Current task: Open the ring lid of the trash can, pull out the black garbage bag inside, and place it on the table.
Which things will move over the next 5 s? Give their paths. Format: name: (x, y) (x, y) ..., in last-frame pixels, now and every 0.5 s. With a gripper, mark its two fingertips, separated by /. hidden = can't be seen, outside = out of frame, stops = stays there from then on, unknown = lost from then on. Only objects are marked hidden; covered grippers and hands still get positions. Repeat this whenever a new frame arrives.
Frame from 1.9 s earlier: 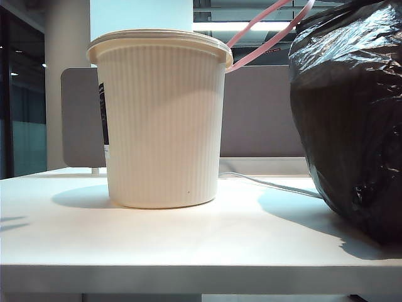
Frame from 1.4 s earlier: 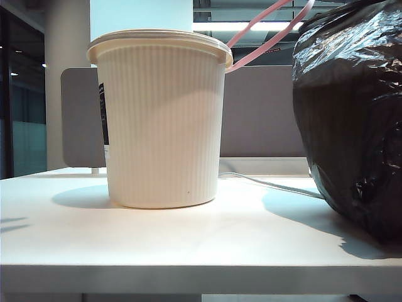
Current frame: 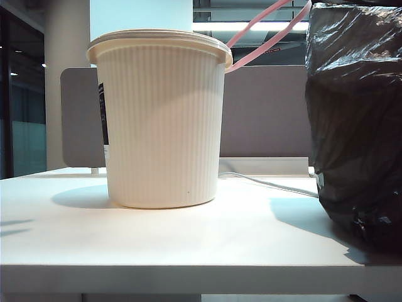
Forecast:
black garbage bag: (367, 120) (372, 120) (374, 120) (375, 122) (378, 124) (382, 128) (383, 129) (381, 125) (373, 114) (376, 109) (378, 105)
robot's right gripper: outside (397, 16)/outside (401, 19)/outside (383, 48)/outside outside outside outside outside outside outside outside

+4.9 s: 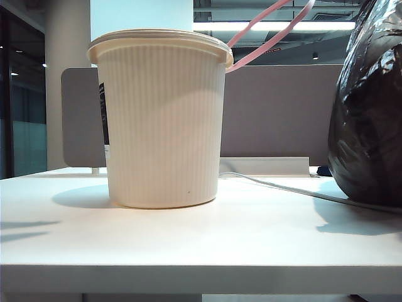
black garbage bag: (378, 106) (376, 103) (368, 106) (362, 110) (361, 115) (362, 123) (364, 126) (369, 131) (371, 133) stops
robot's right gripper: outside outside outside outside (336, 27)/(337, 27) (328, 45)/(332, 46) (326, 50)/(348, 55) (346, 49)/(375, 54) (363, 35)/(395, 41) (388, 18)/outside outside

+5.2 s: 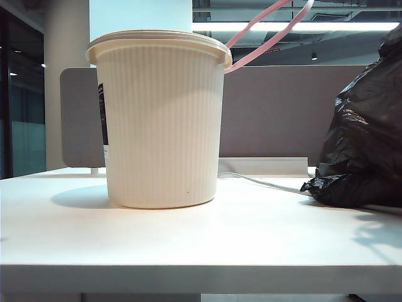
robot's left gripper: outside outside outside outside (82, 14)/outside (78, 50)/(84, 38) (73, 71)/(80, 60) (66, 89)/(74, 81) (65, 105)/(69, 101) (58, 130)/(62, 127) (49, 156)/(54, 153)

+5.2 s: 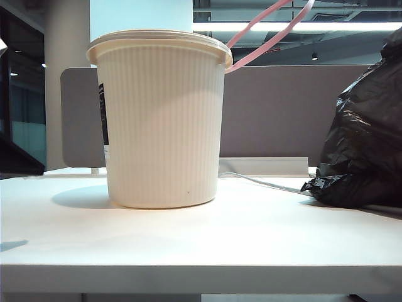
robot's left gripper: (42, 166)/(44, 165) (39, 175)/(41, 174) (30, 194)/(32, 193) (28, 200)/(30, 199) (28, 200)/(30, 199) (12, 137)/(14, 136) outside outside outside stops

